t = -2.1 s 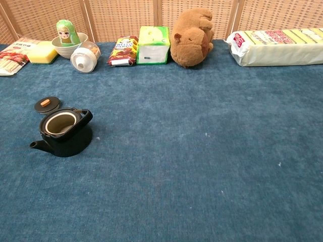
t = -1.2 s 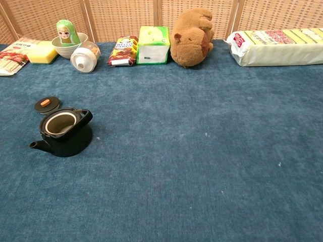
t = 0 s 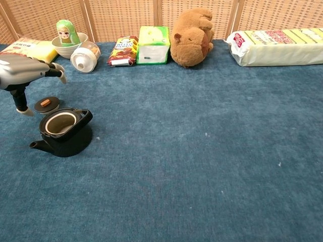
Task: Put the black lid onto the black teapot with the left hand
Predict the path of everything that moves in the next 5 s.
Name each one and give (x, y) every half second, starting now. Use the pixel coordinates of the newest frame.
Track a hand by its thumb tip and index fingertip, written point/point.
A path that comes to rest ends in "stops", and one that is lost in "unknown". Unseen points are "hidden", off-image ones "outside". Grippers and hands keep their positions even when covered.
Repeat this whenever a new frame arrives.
black lid with wooden knob: (47, 105) (47, 105) (47, 105) (47, 105) (47, 105) (48, 106) (49, 106) (48, 99) (45, 89) (45, 100) (52, 113)
left robot hand: (32, 114)/(65, 83) (35, 116)/(67, 87) (36, 118)/(64, 92) (35, 117)/(59, 95) (34, 116)/(59, 97) (37, 115)/(61, 98) (41, 115)/(62, 101) (39, 108)/(61, 93) (34, 100)/(60, 83) (31, 111)/(63, 95) (37, 122)/(70, 108)

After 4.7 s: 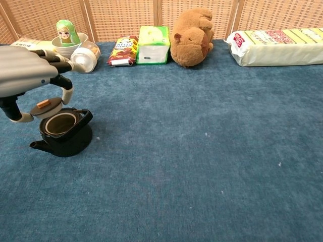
black lid with wooden knob: (46, 108) (56, 116) (59, 119) (62, 120) (62, 120) (62, 120) (66, 120) (67, 119) (67, 119) (68, 121) (69, 122)
black teapot: (65, 133) (67, 132) (68, 132) (68, 132) (68, 132) (68, 132) (72, 131) stops
left robot hand: (32, 118)/(65, 103) (41, 125)/(74, 111) (43, 128)/(76, 112) (40, 128)/(86, 95) (38, 114)/(87, 74) (38, 119)/(84, 78) (47, 117)/(93, 77) (47, 116)/(91, 73) (51, 106)/(95, 60) (52, 108)/(94, 63) (46, 110)/(88, 63)

